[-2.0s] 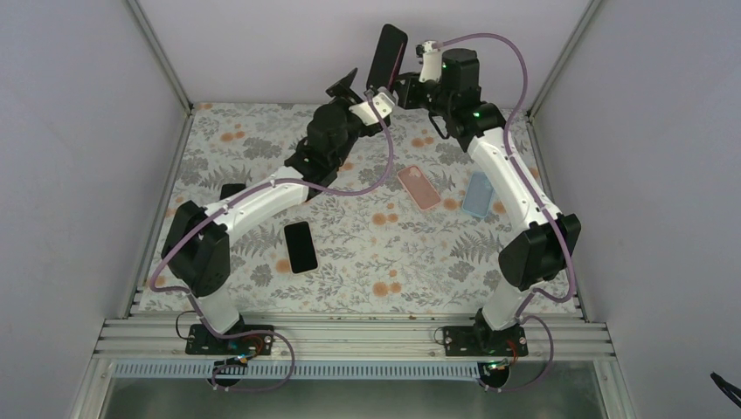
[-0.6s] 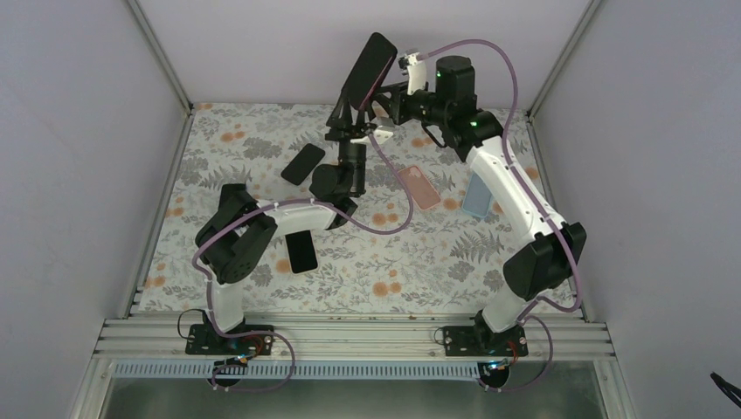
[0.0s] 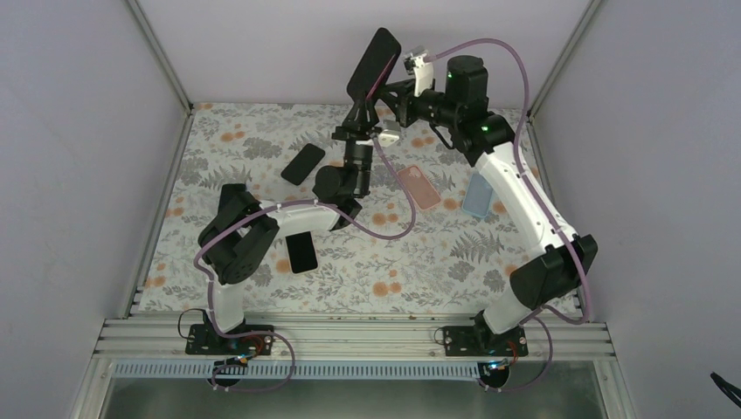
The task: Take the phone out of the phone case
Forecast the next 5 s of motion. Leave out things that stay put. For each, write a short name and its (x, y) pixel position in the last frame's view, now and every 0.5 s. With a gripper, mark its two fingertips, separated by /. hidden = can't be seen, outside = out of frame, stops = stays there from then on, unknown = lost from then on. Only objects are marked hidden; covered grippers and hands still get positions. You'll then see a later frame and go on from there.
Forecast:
black phone with magenta edge: (374, 66) (391, 74) (373, 139) (350, 187) (351, 199) stops
black phone case: (375, 67) (397, 75) (439, 132) (443, 146) (447, 150) (451, 148) stops
black phone with teal edge: (300, 247) (300, 247) (300, 247) (300, 247) (300, 247) (300, 247) (300, 247) (300, 247) (301, 247) (314, 253) (323, 282)
cream phone case: (300, 247) (300, 247) (300, 247) (300, 247) (300, 247) (300, 247) (300, 247) (300, 247) (301, 247) (314, 253) (323, 282)
robot's left gripper: (365, 93)/(369, 94) (380, 97)/(382, 99) (366, 146)/(367, 148) (344, 196)/(343, 198) (355, 206)/(350, 226) (368, 214)/(361, 250) (270, 163)/(288, 187) (274, 230)/(274, 230) (282, 240)/(282, 240) (310, 241)/(310, 241) (336, 261)/(336, 267)
robot's right gripper: (377, 92)/(378, 92) (395, 99)/(396, 98) (451, 140)/(451, 140) (456, 160)/(457, 159) (447, 168)/(462, 163) (456, 163)/(488, 146) (372, 220)/(377, 209) (353, 244)/(353, 242) (357, 235)/(357, 234) (376, 239)/(383, 211) (384, 269)/(386, 229)

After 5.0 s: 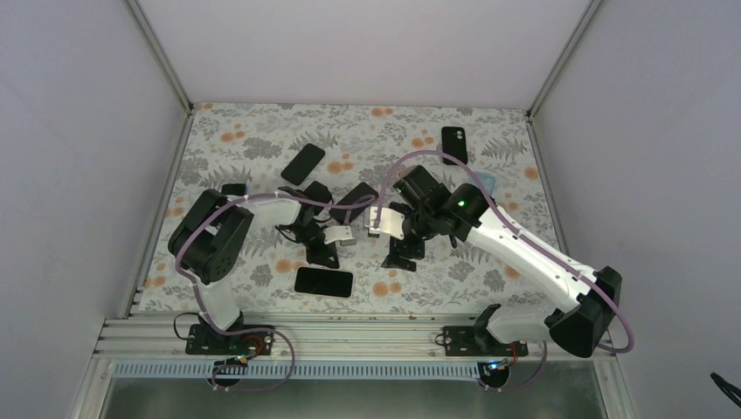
black phone with teal edge: (323, 282) (322, 284) (322, 284) (323, 283) (328, 278) (328, 275) (328, 274) (329, 273) (329, 273) (329, 272) (332, 266)
cream phone case: (323, 282) (322, 284) (322, 284) (323, 283) (328, 278) (328, 275) (328, 274) (329, 273) (329, 273) (329, 272) (332, 266)
robot's left gripper: (337, 265)/(337, 267) (270, 177)/(289, 204) (212, 183)/(245, 198) (210, 182)/(243, 196) (211, 183)/(245, 197) (213, 186)/(246, 200) (216, 190)/(247, 203) (217, 194)/(248, 208) (219, 197)/(248, 210) (223, 201)/(251, 215) (222, 192)/(250, 207)
robot's right gripper: (384, 266)/(386, 226) (356, 282)/(359, 246) (333, 309)/(334, 274) (329, 303)/(332, 267) (329, 291)/(332, 256) (336, 295)/(334, 259) (339, 290)/(334, 255) (342, 287)/(334, 253) (339, 284)/(330, 251) (339, 284)/(330, 256) (338, 278)/(333, 252)

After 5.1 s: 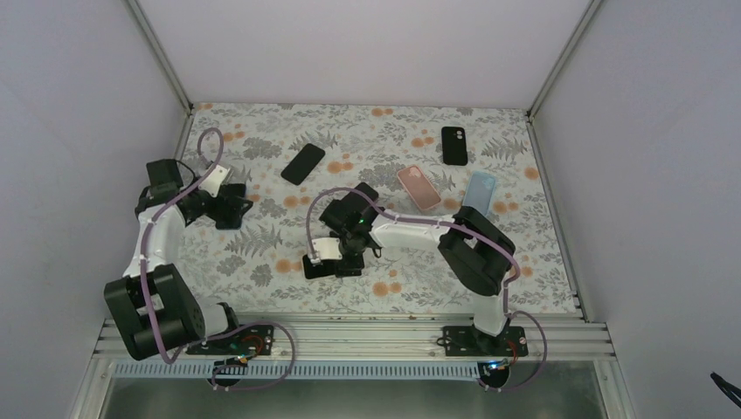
black phone with teal edge: (332, 265) (332, 198) (320, 181) (312, 185) (311, 184) (308, 181) (327, 197) (335, 198) stops
cream phone case: (332, 265) (332, 198) (320, 181) (312, 185) (311, 184) (308, 181) (327, 197) (335, 198) stops
robot's left gripper: (224, 189)/(251, 203) (272, 186)/(285, 194) (286, 190)/(290, 189) (288, 184)/(289, 184) (290, 186)/(290, 186) (290, 174)/(290, 177) (310, 187)/(310, 189) (320, 188)/(320, 191) (321, 190)/(321, 193) (323, 191)/(323, 194) (327, 193)/(327, 196)
robot's right gripper: (339, 274)/(336, 248) (334, 214)/(339, 187) (321, 198)/(328, 170) (313, 202)/(319, 175) (310, 208)/(316, 172) (348, 188)/(352, 155) (355, 213)/(350, 182) (363, 225)/(358, 195) (365, 224)/(360, 196) (366, 223)/(362, 196) (367, 207)/(368, 180)

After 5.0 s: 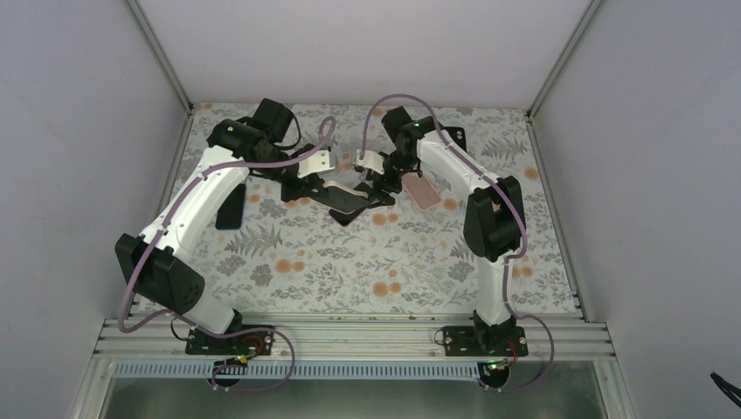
black phone with teal edge: (339, 197) (340, 198) (341, 200) (327, 186) (337, 144) (350, 63) (336, 58) (338, 58) (337, 59) (337, 58) (341, 52)
cream phone case: (339, 197) (340, 198) (341, 200) (327, 186) (337, 144) (350, 63) (336, 58) (338, 58) (337, 59) (337, 58) (342, 52)
robot's left gripper: (327, 193)/(327, 196) (330, 194)/(330, 197) (332, 192)/(332, 195) (316, 172)/(317, 175) (294, 76)/(310, 124) (295, 69)/(324, 106) (310, 60)/(342, 94) (317, 69)/(347, 102) (315, 67)/(346, 99) (311, 66)/(342, 96) (299, 62)/(327, 75)
robot's right gripper: (367, 206)/(369, 179) (368, 204)/(370, 177) (355, 205)/(354, 177) (335, 191)/(333, 184) (361, 142)/(362, 142) (370, 57)/(371, 57) (346, 76)/(348, 76) (347, 76)/(349, 76) (345, 78)/(346, 78) (343, 78)/(344, 78) (338, 76)/(339, 76)

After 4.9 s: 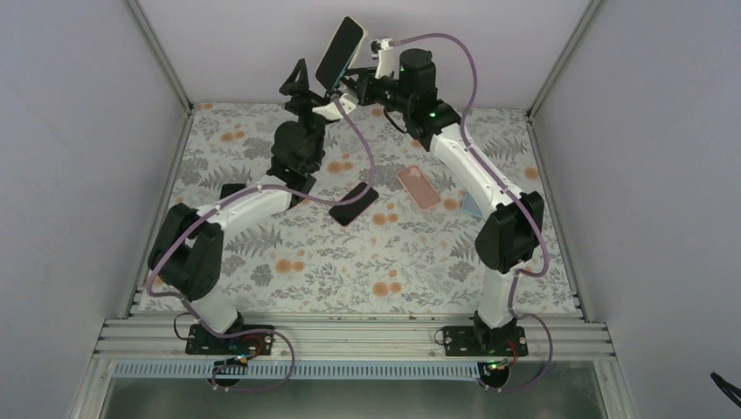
black phone with teal edge: (340, 53) (342, 47) (346, 40) (352, 47) (313, 119) (284, 180) (283, 210) (294, 223) stops
cream phone case: (342, 53) (344, 48) (349, 42) (360, 50) (393, 108) (393, 133) (370, 138) (369, 155) (370, 162) stops
robot's left gripper: (301, 60)/(330, 78) (307, 64)/(328, 73) (328, 60)/(332, 61) (338, 67)/(339, 69) (303, 111)/(304, 113) (270, 188)/(270, 189) (271, 214)/(271, 216) (280, 231)/(279, 249) (296, 209)/(298, 248) (186, 131)/(224, 155) (146, 176)/(185, 173)
robot's right gripper: (340, 75)/(341, 75) (336, 75)/(337, 74) (342, 68)/(343, 67) (356, 72)/(357, 71) (412, 127)/(413, 126) (404, 142)/(405, 141) (380, 151)/(381, 151) (378, 168)/(384, 166) (388, 176)/(413, 166) (464, 145)/(505, 132) (472, 155)/(510, 148)

